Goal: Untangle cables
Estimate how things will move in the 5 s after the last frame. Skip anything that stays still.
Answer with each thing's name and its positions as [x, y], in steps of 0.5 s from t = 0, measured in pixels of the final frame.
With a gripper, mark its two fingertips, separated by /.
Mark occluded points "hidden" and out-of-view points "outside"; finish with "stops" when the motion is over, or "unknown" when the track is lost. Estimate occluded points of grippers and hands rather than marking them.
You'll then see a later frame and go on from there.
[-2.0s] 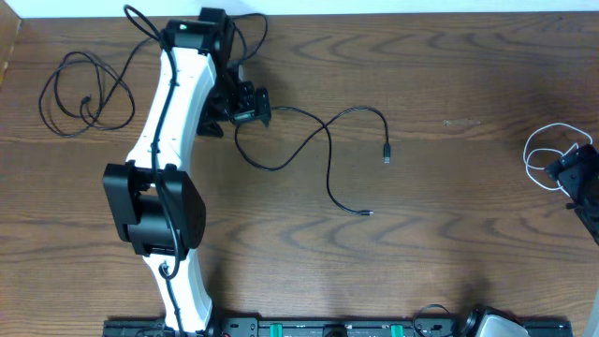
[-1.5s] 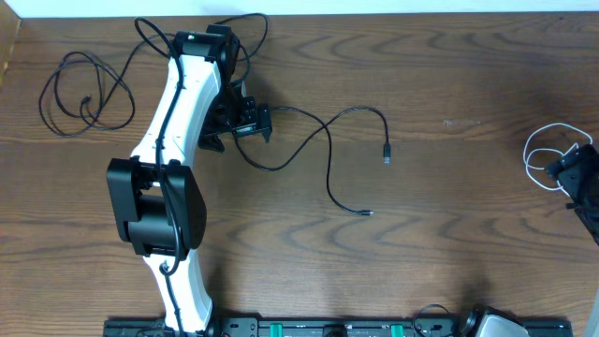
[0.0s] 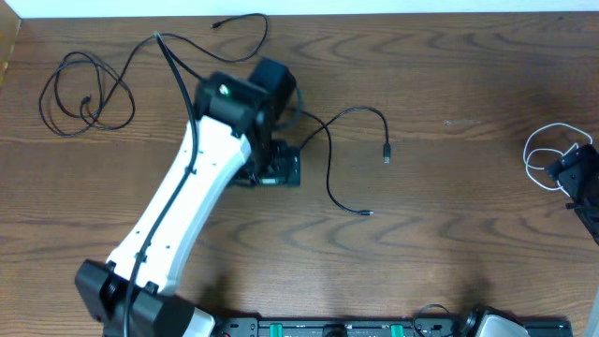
robot's left gripper: [232, 184]/[284, 183] [214, 200]/[269, 195] [199, 209]/[256, 203] [186, 214]/[245, 205] [185, 223]/[243, 214] [191, 219]/[247, 209] [195, 215]/[249, 204] stops

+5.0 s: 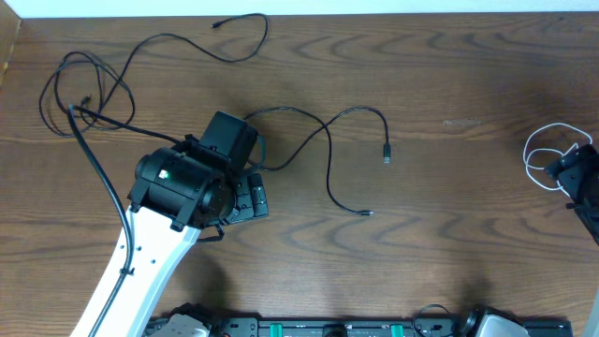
robot's left gripper: [196, 214]/[250, 202] [196, 214]/[250, 202] [196, 214]/[250, 202] [196, 214]/[250, 202] [196, 214]/[250, 202] [200, 219]/[252, 207] [202, 220]/[253, 209] [204, 220]/[255, 208] [209, 219]/[260, 206] [215, 218]/[265, 206] [215, 218]/[266, 205]

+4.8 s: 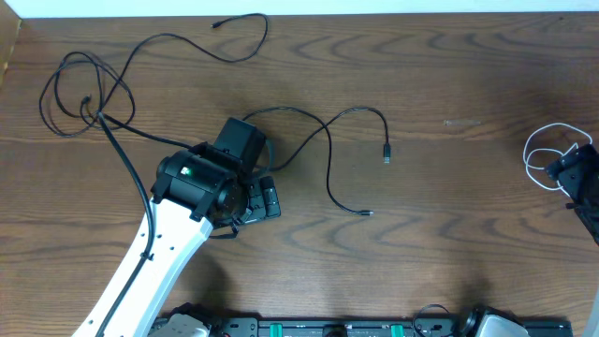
robot's left gripper: [215, 218]/[266, 206] [216, 218]/[266, 205] [217, 219]/[267, 207] [217, 220]/[267, 208] [223, 221]/[272, 209] [259, 209]/[306, 205] [252, 187]/[298, 179] [207, 166]/[247, 146] [210, 141]/[242, 126] [215, 147]/[238, 138] [217, 144]/[240, 138]

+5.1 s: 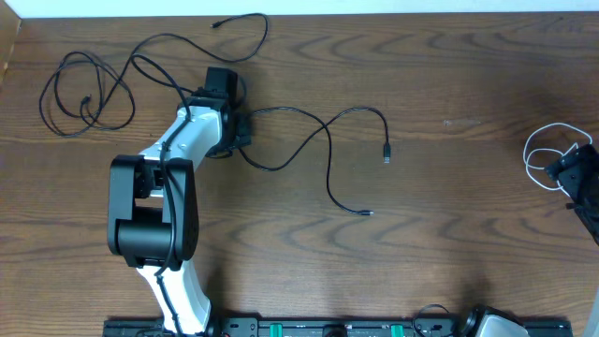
short black USB cable: [315, 147] [315, 147] [314, 146] [311, 145] [310, 144] [310, 144] [310, 144] [310, 144] [310, 144] [305, 144] [291, 145]
robot's left gripper: [216, 144]/[238, 138] [218, 144]/[238, 139] [224, 142]/[235, 139] [221, 134]/[223, 134] [159, 122]/[181, 115] [184, 131]/[223, 116] [197, 147]/[230, 133] [204, 150]/[238, 142] [209, 146]/[234, 139] [208, 146]/[227, 141] [215, 144]/[217, 144]

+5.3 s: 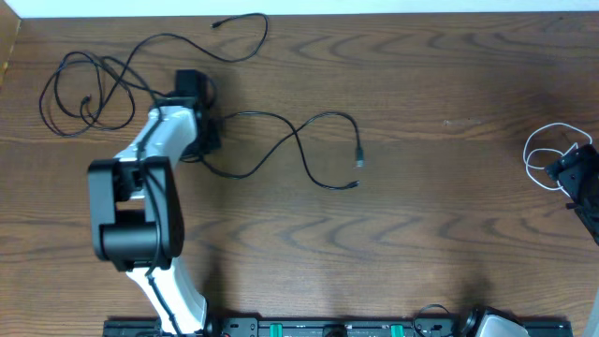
short black USB cable: [282, 146] [282, 146] [282, 146] [282, 146] [282, 148] [237, 150] [192, 150] [147, 152] [127, 159] [120, 163] [120, 163]
robot's left gripper: [192, 149]/[193, 148] [132, 152]/[144, 148] [180, 158]/[201, 147] [197, 172]/[216, 159] [204, 167]/[206, 166] [152, 157]/[153, 157] [96, 149]/[97, 148] [41, 160]/[42, 159] [11, 178]/[17, 173] [42, 181]/[55, 168] [128, 163]/[139, 150]

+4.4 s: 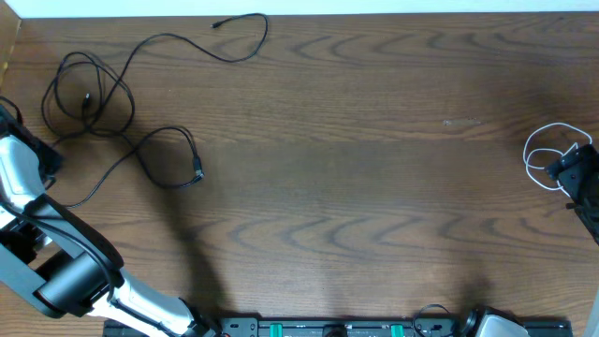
short black USB cable: [120, 163] [120, 163] [120, 163] [120, 161] [121, 160] [121, 160] [121, 160] [121, 161] [129, 151] [134, 145] [134, 145]
robot's left gripper: [26, 187]/[40, 175] [110, 166]/[121, 153] [151, 175]/[167, 161] [156, 185]/[167, 173] [166, 173]/[167, 172] [173, 142]/[177, 135] [182, 140]/[195, 124] [181, 141]/[187, 133] [186, 126]/[187, 125] [177, 139]/[189, 122] [167, 185]/[181, 170]

